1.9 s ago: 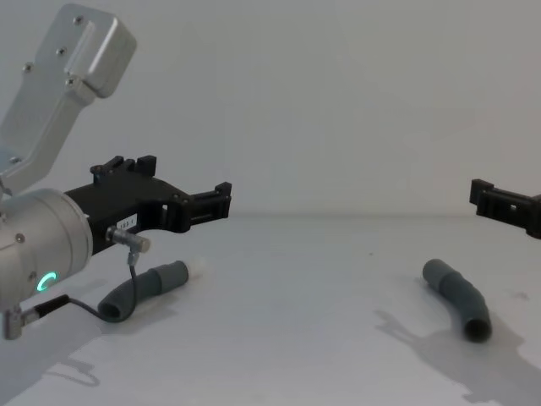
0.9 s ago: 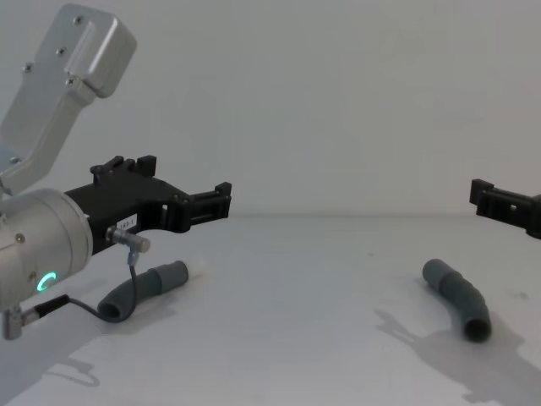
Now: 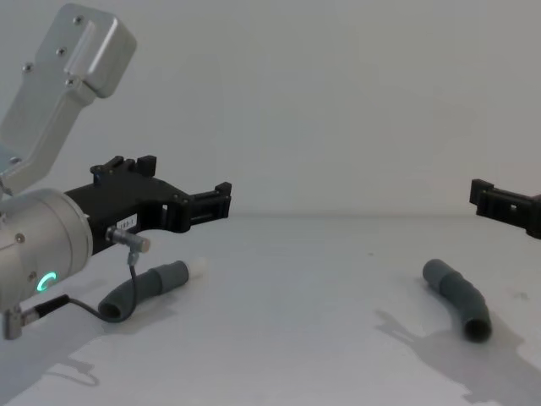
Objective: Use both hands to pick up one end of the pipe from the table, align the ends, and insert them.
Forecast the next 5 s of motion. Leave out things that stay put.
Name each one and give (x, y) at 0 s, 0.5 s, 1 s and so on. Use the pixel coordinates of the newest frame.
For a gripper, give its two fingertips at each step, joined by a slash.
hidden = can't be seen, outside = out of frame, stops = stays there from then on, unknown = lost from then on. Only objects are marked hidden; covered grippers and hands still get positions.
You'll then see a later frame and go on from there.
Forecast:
robot's left gripper: (157, 161)/(228, 189) (157, 161)/(228, 189) (157, 161)/(228, 189) (155, 163)/(226, 190) (125, 179)/(197, 198) (118, 195)/(183, 217) (131, 214)/(187, 240) (122, 231)/(177, 254) (122, 246)/(176, 268) (126, 261)/(177, 284) (131, 253)/(181, 278)

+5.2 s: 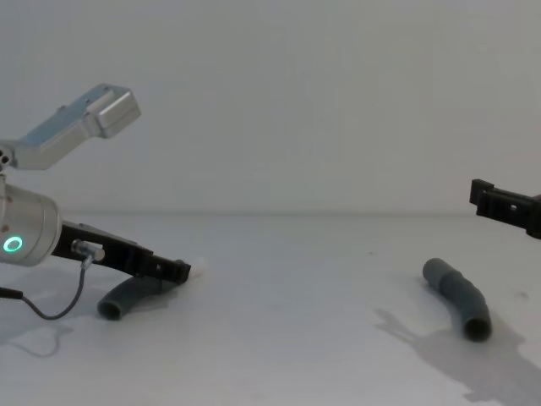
robot's left gripper: (136, 248)/(186, 272) (141, 251)/(191, 273) (140, 257)/(190, 278) (142, 259)/(191, 280) (144, 265)/(194, 285) (154, 271)/(187, 284) (161, 275)/(178, 281) stops
robot's right gripper: (470, 186)/outside (470, 186)/outside (470, 186)/outside (470, 186)/outside (470, 186)/outside (470, 186)/outside (470, 186)/outside (467, 182)/outside (443, 175)/(519, 166) (431, 207)/(507, 196) (439, 239)/(514, 224)

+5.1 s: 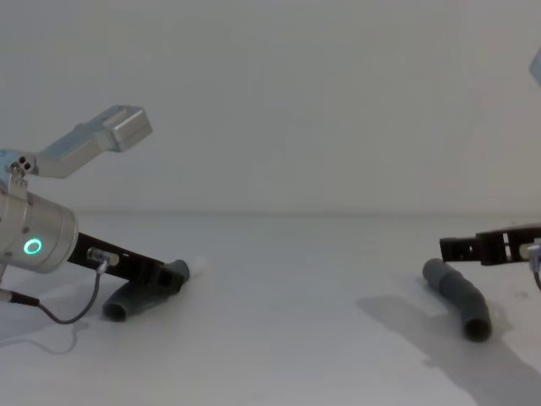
gray corrugated hose with white connector: (153, 286) (153, 286) (153, 286) (153, 286) (153, 286) (153, 286) (153, 286) (153, 286) (153, 286) (155, 281) (162, 268)
gray corrugated hose with socket end: (461, 296) (461, 296) (461, 296) (462, 296) (463, 296) (466, 296) (472, 296) (468, 292) (462, 254) (452, 234) (435, 241)
robot's left gripper: (162, 275)/(178, 281) (162, 275)/(178, 281) (162, 275)/(178, 281) (162, 275)/(178, 281) (162, 275)/(178, 281) (162, 275)/(178, 281) (162, 275)/(178, 281) (162, 274)/(178, 281) (162, 275)/(178, 281) (163, 274)/(179, 281) (175, 261)/(189, 270)
robot's right gripper: (441, 244)/(514, 228) (442, 274)/(516, 260) (435, 293)/(508, 282) (429, 298)/(501, 287) (441, 302)/(494, 295) (460, 301)/(481, 299) (462, 302)/(480, 300) (458, 296)/(476, 293) (450, 255)/(467, 252) (440, 233)/(456, 227) (426, 249)/(439, 239)

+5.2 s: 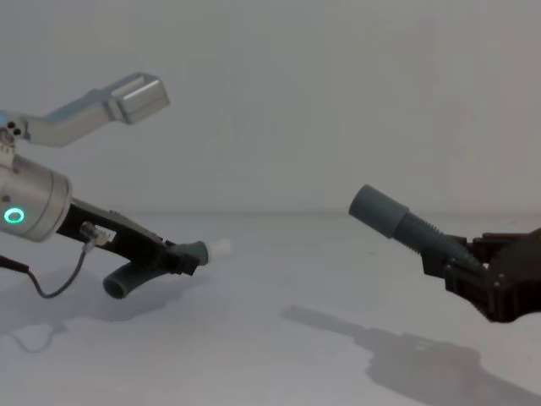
gray corrugated hose with white connector: (164, 263) (175, 244) (190, 225) (202, 214) (212, 209) (222, 204) (225, 201) (225, 203) (224, 209) (223, 213) (220, 210)
gray corrugated hose with socket end: (429, 244) (426, 263) (426, 275) (424, 266) (423, 261) (423, 258) (422, 260) (420, 257) (419, 248) (418, 240) (417, 240)
robot's left gripper: (181, 254)/(194, 264) (196, 235)/(206, 248) (217, 214)/(226, 228) (232, 201)/(239, 217) (249, 199)/(255, 215) (259, 196)/(263, 212) (259, 192)/(263, 208) (259, 195)/(263, 211) (255, 207)/(258, 223) (256, 204)/(260, 219) (256, 200)/(260, 216)
robot's right gripper: (423, 257)/(436, 246) (421, 277)/(433, 264) (423, 293)/(435, 279) (421, 283)/(433, 268) (424, 272)/(434, 255) (422, 270)/(432, 254) (419, 278)/(429, 262) (418, 276)/(428, 260) (416, 260)/(427, 246) (414, 257)/(424, 243) (413, 257)/(422, 243)

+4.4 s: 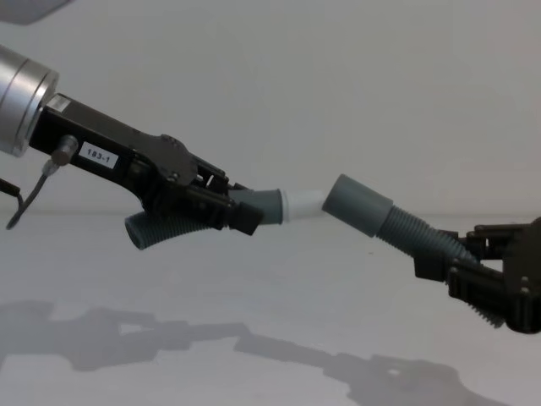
gray corrugated hose with white connector: (224, 213) (220, 210) (217, 208) (214, 203) (215, 194) (218, 189) (216, 187) (210, 187) (205, 188) (204, 185) (205, 181)
gray corrugated hose with socket end: (418, 240) (418, 240) (417, 240) (416, 240) (414, 240) (413, 237) (411, 235) (407, 235) (403, 235) (400, 235) (398, 234)
robot's left gripper: (256, 205)/(260, 221) (257, 201)/(261, 216) (252, 201)/(254, 217) (248, 196)/(249, 212) (249, 187)/(250, 203) (254, 182)/(254, 197) (253, 181)/(252, 197) (245, 182)/(245, 198) (240, 184)/(240, 199) (240, 181)/(239, 196) (241, 175)/(240, 191)
robot's right gripper: (414, 257)/(424, 243) (413, 257)/(422, 243) (412, 257)/(422, 243) (412, 258)/(422, 243) (410, 258)/(419, 244) (408, 256)/(417, 241) (407, 253)/(416, 239) (403, 253)/(413, 239) (399, 253)/(409, 240) (396, 253)/(405, 239) (393, 252)/(403, 239)

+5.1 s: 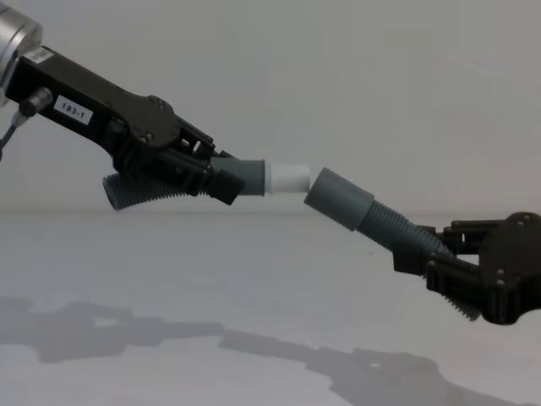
gray corrugated hose with white connector: (205, 180) (205, 177) (211, 178) (215, 186) (217, 189) (217, 186) (215, 185) (209, 190) (203, 195) (199, 197) (198, 197)
gray corrugated hose with socket end: (397, 233) (397, 233) (401, 229) (402, 220) (402, 221) (405, 228) (409, 232) (413, 231) (418, 230) stops
robot's left gripper: (241, 175)/(240, 190) (241, 171)/(240, 187) (248, 173)/(247, 189) (251, 182)/(249, 197) (253, 186)/(251, 201) (257, 183)/(252, 198) (260, 179)/(255, 194) (254, 190)/(247, 205) (245, 195)/(237, 210) stops
robot's right gripper: (393, 252)/(403, 238) (394, 252)/(403, 239) (397, 246)/(407, 234) (399, 233)/(408, 219) (396, 237)/(403, 218) (397, 250)/(402, 228) (398, 249)/(404, 229) (410, 248)/(415, 227) (419, 254)/(423, 231) (422, 256)/(425, 233) (422, 257)/(426, 234)

